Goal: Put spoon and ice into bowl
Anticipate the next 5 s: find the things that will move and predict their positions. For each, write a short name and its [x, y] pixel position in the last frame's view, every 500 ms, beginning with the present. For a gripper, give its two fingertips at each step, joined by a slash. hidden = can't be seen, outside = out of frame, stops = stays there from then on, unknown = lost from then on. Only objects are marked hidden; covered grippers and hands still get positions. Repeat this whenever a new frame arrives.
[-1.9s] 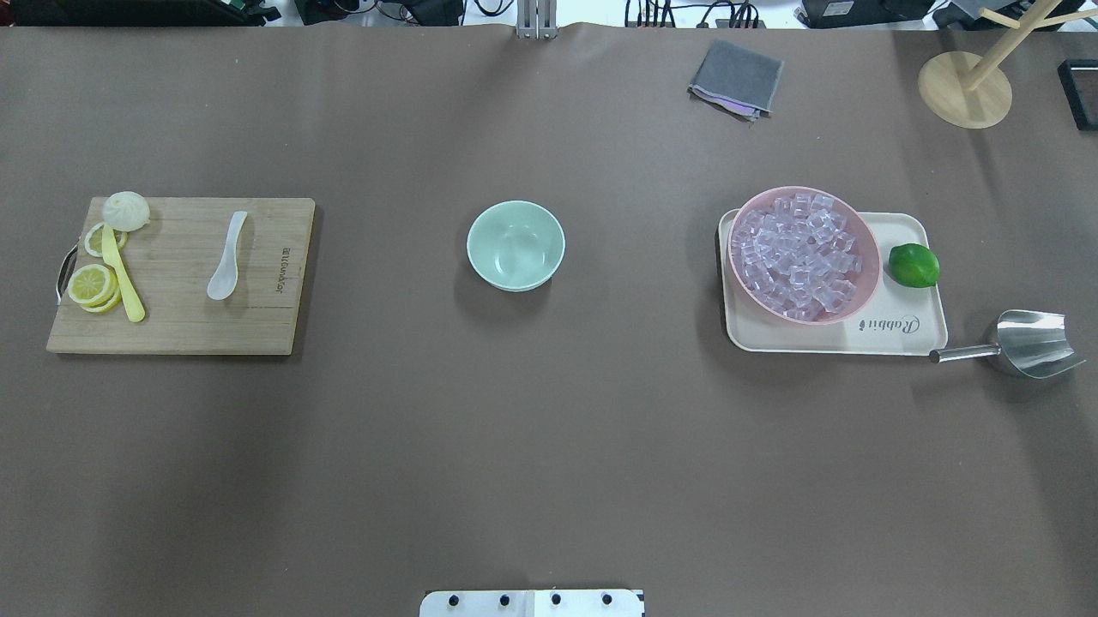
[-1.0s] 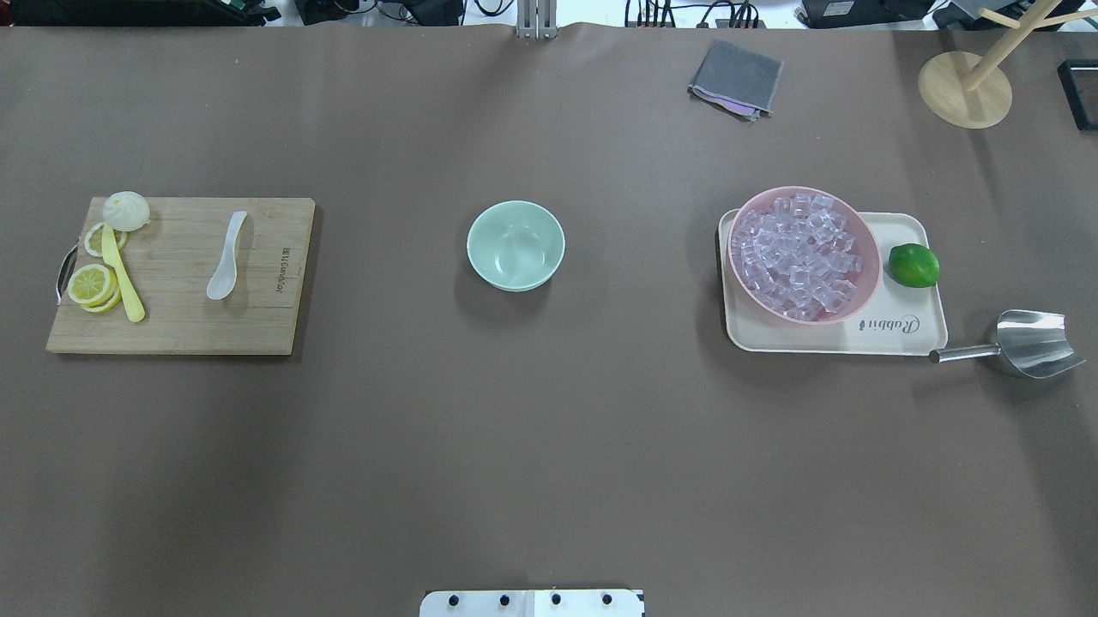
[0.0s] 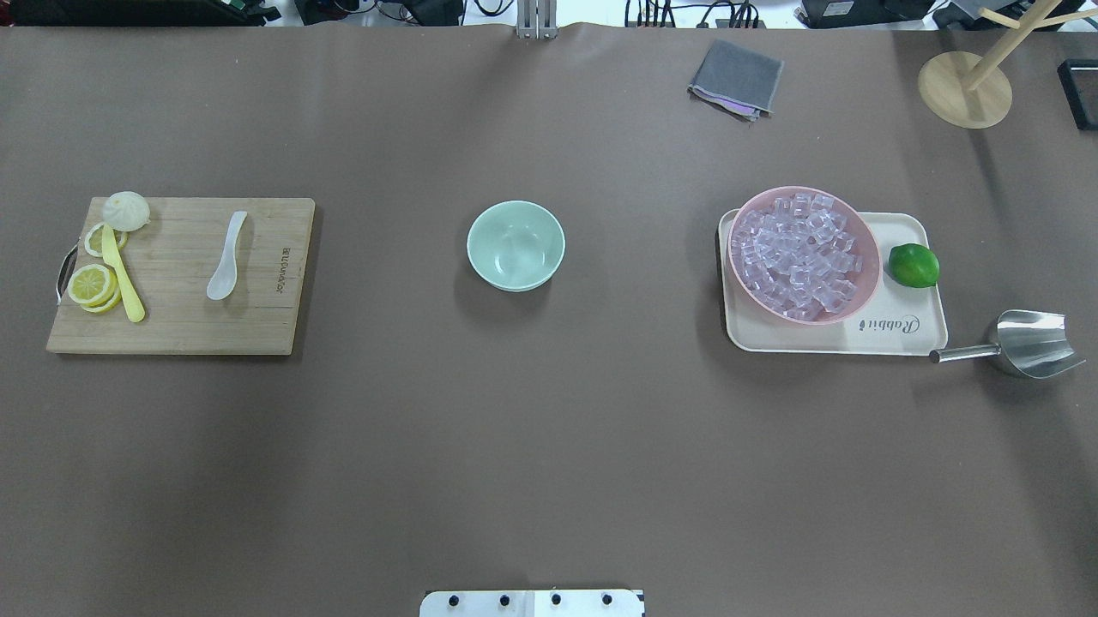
robot's left gripper: outside outside outside outside outside/[5, 162] [76, 175]/[134, 187] [159, 203]/[218, 213] [189, 218]/[244, 229] [203, 229]/[249, 238] [217, 232]/[257, 239] [239, 237]/[254, 240]
robot's right gripper: outside outside outside outside [1048, 170]/outside [916, 178]/[989, 167] [863, 185]/[937, 185] [854, 190]/[929, 190] stops

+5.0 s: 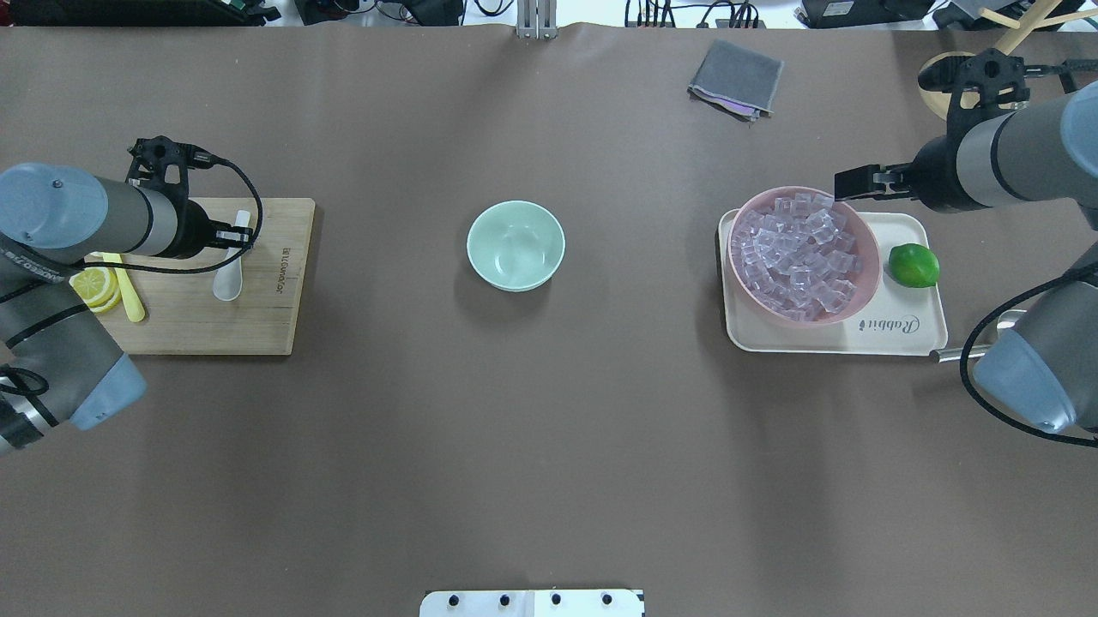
white ceramic spoon: [232, 259] [238, 254] [273, 237] [374, 216] [465, 214] [485, 223] [504, 232] stops
robot's left gripper: [239, 238]/[254, 240] [245, 236]/[254, 238] [278, 215]/[287, 215] [386, 192]/[395, 189] [461, 198]/[470, 194] [494, 232]/[506, 227] [495, 238]/[524, 225] [386, 222]/[442, 210] [183, 196]/[237, 206] [134, 196]/[188, 209] [129, 198]/[183, 211]
robot's right gripper: [851, 195]/[925, 194] [850, 193]/[924, 192] [850, 200]/[924, 196] [825, 197]/[897, 188] [806, 203]/[876, 193] [795, 208]/[865, 198] [790, 211]/[860, 202] [781, 220]/[851, 216] [773, 232]/[842, 238] [765, 239]/[828, 252] [764, 241]/[811, 250]

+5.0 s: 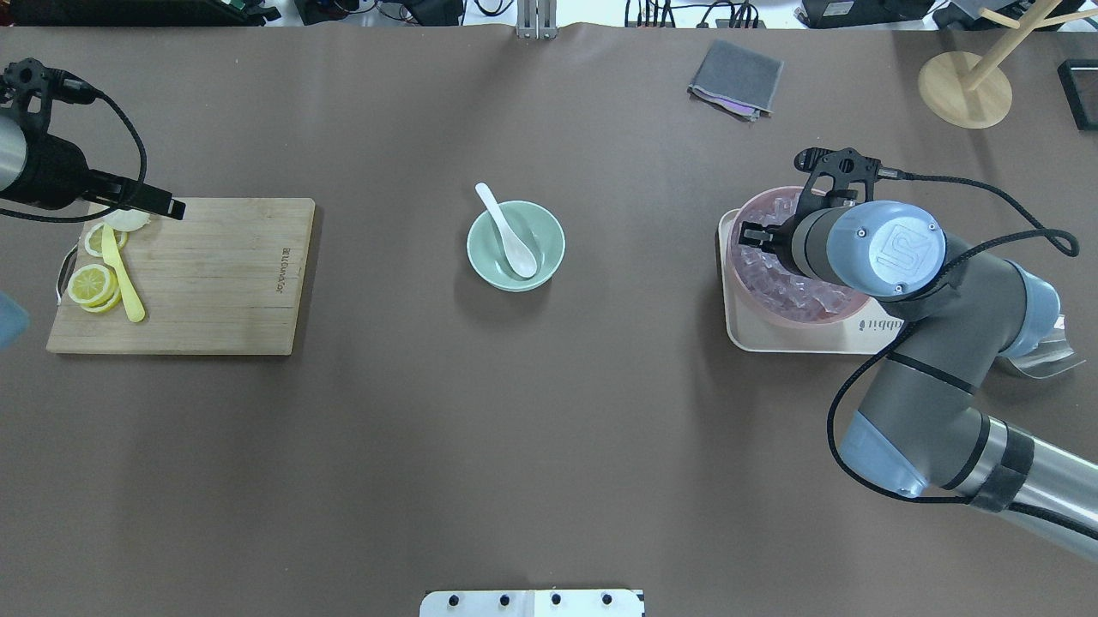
clear ice cube: [746, 236] [737, 230] [719, 214] [690, 204] [653, 211] [541, 243] [499, 243] hidden hidden hidden hidden
robot's left gripper: [129, 199]/[182, 211] [129, 200]/[183, 212] [111, 185]/[165, 199] outside/[10, 162] outside outside outside outside outside outside outside
robot's right gripper: [764, 240]/[810, 249] [769, 238]/[789, 242] [752, 223]/[769, 226] [721, 208]/[739, 211] [660, 216]/[678, 218] [579, 234]/[597, 235] [514, 235]/[531, 236] [504, 247]/[521, 248] [508, 253]/[524, 254] [498, 245]/[531, 246] [494, 213]/[559, 216]

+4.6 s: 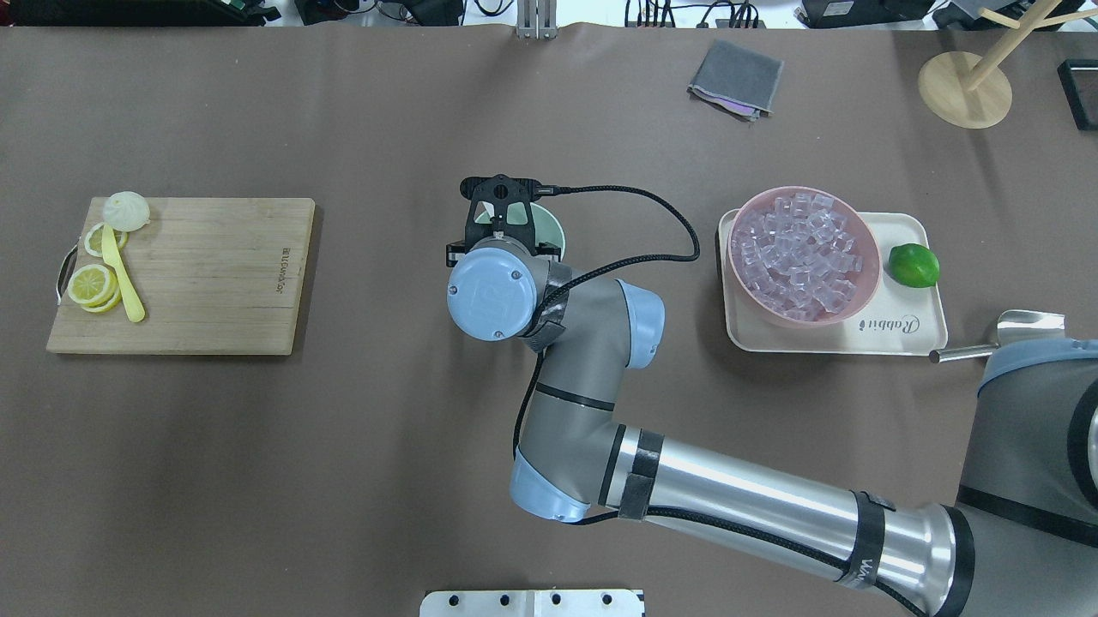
robot's right gripper: [490, 236]/[538, 238] [513, 208]/[579, 213] [669, 183]/[739, 181] [897, 197]/[972, 178] outside outside outside outside stops

